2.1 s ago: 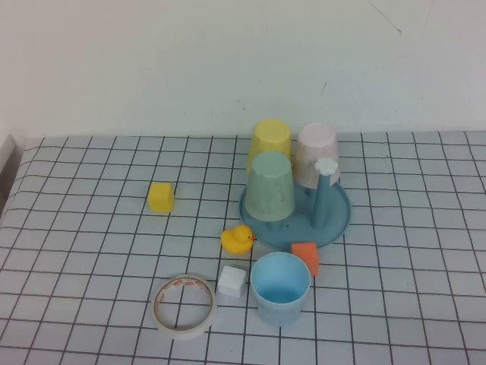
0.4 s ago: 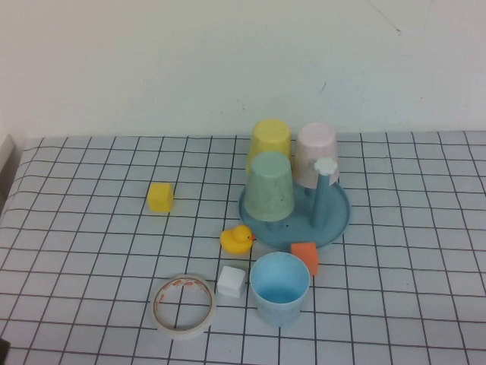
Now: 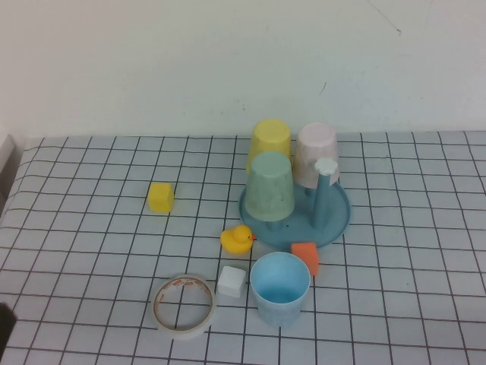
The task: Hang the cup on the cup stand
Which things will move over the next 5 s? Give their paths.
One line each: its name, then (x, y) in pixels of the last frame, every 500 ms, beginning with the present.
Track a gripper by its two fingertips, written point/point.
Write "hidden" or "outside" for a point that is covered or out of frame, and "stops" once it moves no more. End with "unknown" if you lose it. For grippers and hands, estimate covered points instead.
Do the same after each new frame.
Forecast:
light blue cup: (280, 289) (280, 289) (280, 289) (280, 289) (280, 289) (276, 284) (248, 250) (234, 203) (239, 159) (246, 162) (234, 153)
robot's left gripper: (4, 308)/(5, 308) (79, 222)/(79, 222) (178, 228)/(178, 228) (249, 246)/(264, 260) (244, 260)/(275, 274) (256, 276)/(259, 277) (250, 209)/(251, 209) (191, 191)/(193, 192) (210, 102)/(211, 103) (236, 137)/(237, 137) (209, 124)/(210, 124)
robot's right gripper: outside outside outside outside outside outside outside outside (480, 336)/(480, 337) (381, 181)/(387, 216) (274, 116)/(291, 154)

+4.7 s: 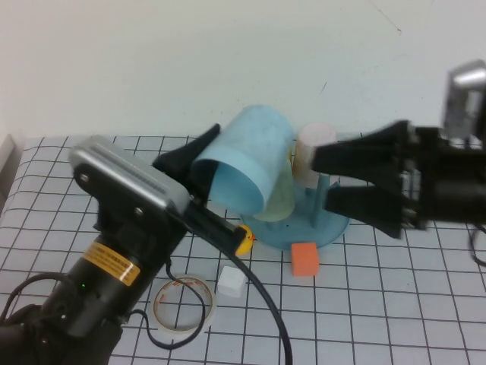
light blue cup: (244, 160) (227, 149) (227, 145) (227, 141) (238, 133) (296, 112) (341, 111) (343, 135) (333, 146) (328, 151) (322, 181)
robot's left gripper: (222, 128)/(224, 128) (209, 123)/(211, 124) (210, 122)/(211, 122) (210, 121)/(211, 121) (203, 120)/(246, 142) (108, 177)/(117, 180) (60, 228)/(61, 228) (73, 237)/(74, 237) stops
robot's right gripper: (313, 156)/(325, 194) (246, 101)/(268, 138) (212, 94)/(237, 132) (215, 95)/(235, 128) (225, 63)/(245, 93) (281, 36)/(304, 27) (318, 85)/(349, 61) (310, 135)/(336, 106) (298, 131)/(323, 105) (296, 139)/(321, 115) (296, 139)/(327, 118)

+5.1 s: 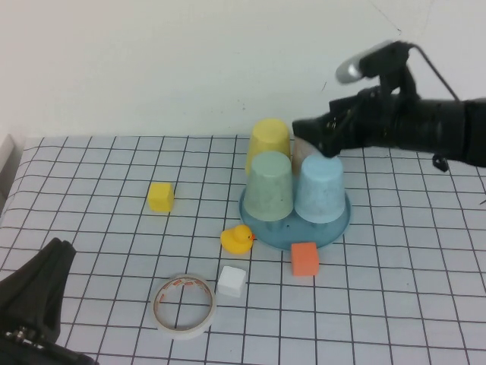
robot's left gripper: (73, 239)/(73, 240) (71, 306)/(71, 306) (72, 326)/(72, 326) (96, 356)/(97, 356) outside outside outside outside outside outside outside
robot's right gripper: (298, 125)/(330, 109) (343, 88)/(343, 87) outside outside outside outside outside outside stops

